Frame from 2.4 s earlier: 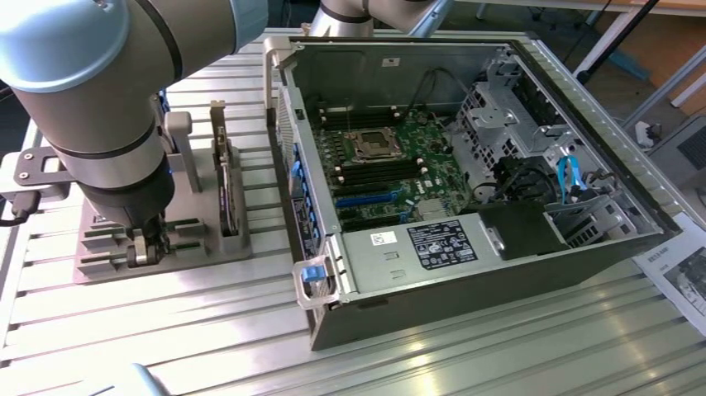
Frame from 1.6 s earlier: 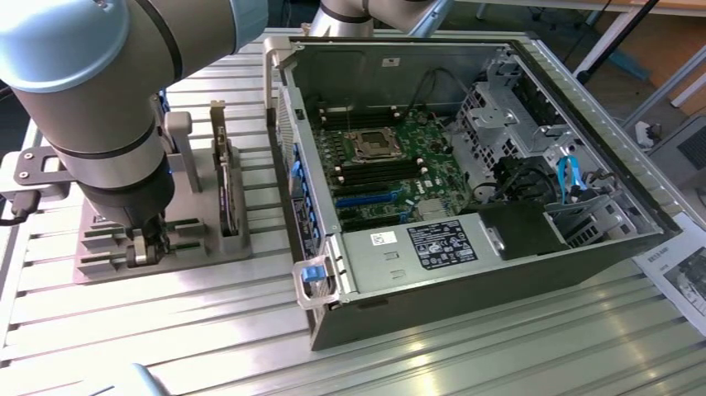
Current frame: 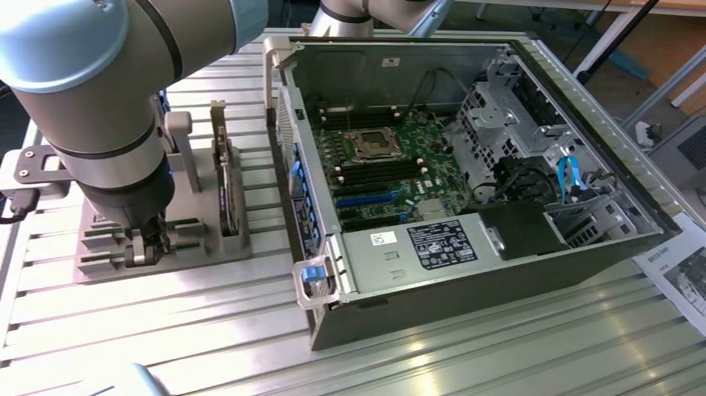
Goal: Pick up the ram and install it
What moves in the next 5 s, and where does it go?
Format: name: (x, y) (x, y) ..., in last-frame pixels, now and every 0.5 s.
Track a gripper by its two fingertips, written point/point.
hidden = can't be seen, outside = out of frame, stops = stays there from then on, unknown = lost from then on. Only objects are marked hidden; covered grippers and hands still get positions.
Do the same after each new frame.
green RAM stick: (141, 253) (140, 252) (139, 252) (138, 251) (136, 248) (135, 246) (134, 243) (130, 239) (127, 234) (124, 230) (121, 225)
black robot gripper: (159, 250)/(159, 245) (158, 249)/(158, 245) (157, 248)/(157, 244) (157, 247)/(157, 243) (155, 245)/(155, 241) (154, 243)/(154, 238) (152, 240)/(152, 235) (150, 235)/(150, 231) (147, 231)/(148, 226) (145, 226)/(145, 222) (142, 222)/(143, 217)

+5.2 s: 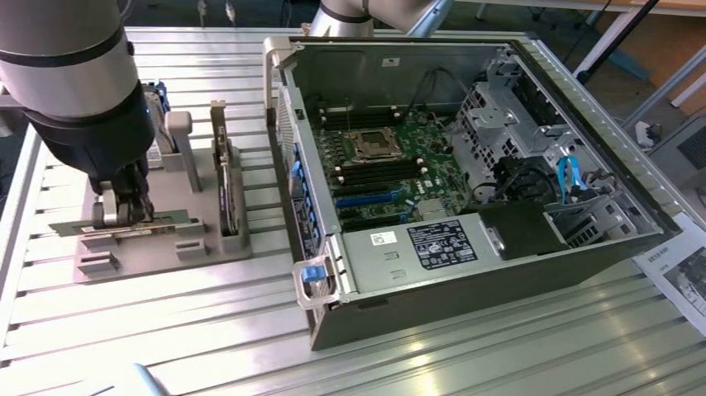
green RAM stick: (120, 223) (117, 219) (113, 214) (109, 209) (106, 204) (102, 198) (99, 193) (94, 187) (89, 182) (84, 174) (79, 167)
black robot gripper: (141, 220)/(142, 216) (138, 215)/(139, 210) (135, 210)/(136, 205) (132, 205)/(133, 200) (129, 199)/(130, 195) (125, 194)/(127, 190) (122, 189)/(124, 185) (119, 184)/(121, 179) (116, 177)/(117, 173) (111, 169)/(112, 165) (107, 162)/(108, 158)

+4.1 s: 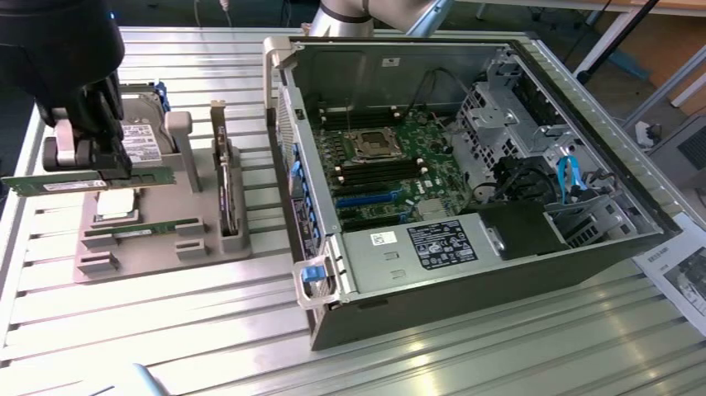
green RAM stick: (88, 180) (83, 172) (79, 166) (76, 164) (74, 161) (72, 158) (76, 158) (85, 157) (95, 156) (110, 155) (124, 154)
black robot gripper: (115, 176)/(116, 172) (110, 168)/(111, 163) (106, 162)/(107, 157) (105, 159)/(106, 154) (103, 156)/(104, 151) (101, 153)/(103, 148) (105, 153)/(106, 148) (114, 151)/(115, 147) (125, 151)/(126, 146) (138, 150)/(139, 145) (151, 148)/(152, 144)

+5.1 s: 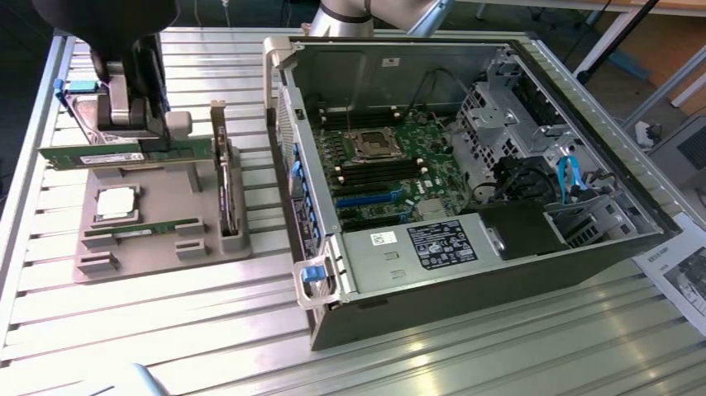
green RAM stick: (127, 154) (139, 153) (154, 152) (171, 151) (189, 149) (207, 148) (225, 147) (240, 146) (259, 144) (274, 143) (289, 141)
black robot gripper: (154, 148)/(156, 144) (166, 148)/(167, 143) (181, 147)/(182, 142) (199, 145)/(200, 141) (216, 144)/(217, 139) (234, 142)/(234, 138) (251, 141)/(251, 137) (266, 139)/(266, 135) (285, 139)/(285, 134) (300, 137)/(300, 133) (314, 136)/(314, 131)

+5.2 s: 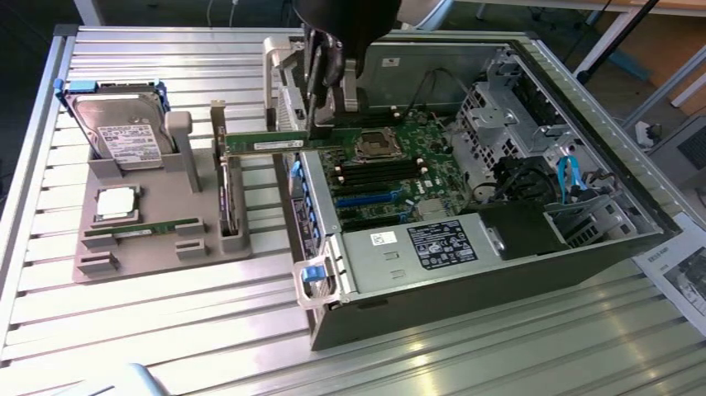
green RAM stick: (295, 141) (312, 140) (329, 139) (346, 137) (357, 137) (375, 135) (390, 134) (403, 133) (415, 132) (421, 132) (421, 132)
black robot gripper: (320, 135)/(320, 131) (336, 135)/(336, 130) (353, 133)/(353, 129) (371, 132)/(371, 128) (382, 131)/(381, 127) (400, 131)/(399, 126) (415, 130)/(414, 125) (428, 129)/(427, 124) (439, 128)/(438, 124) (446, 128)/(445, 123) (446, 128)/(445, 123)

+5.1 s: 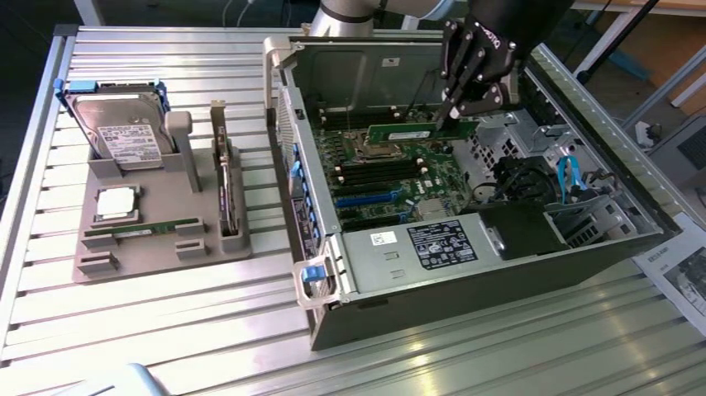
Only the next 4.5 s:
green RAM stick: (421, 132) (419, 129) (417, 125) (415, 122) (413, 118) (411, 116) stops
black robot gripper: (446, 128)/(445, 123) (443, 124)/(442, 120) (441, 121)/(440, 116) (439, 117)/(437, 113) (436, 114)/(435, 110) (435, 111)/(434, 107) stops

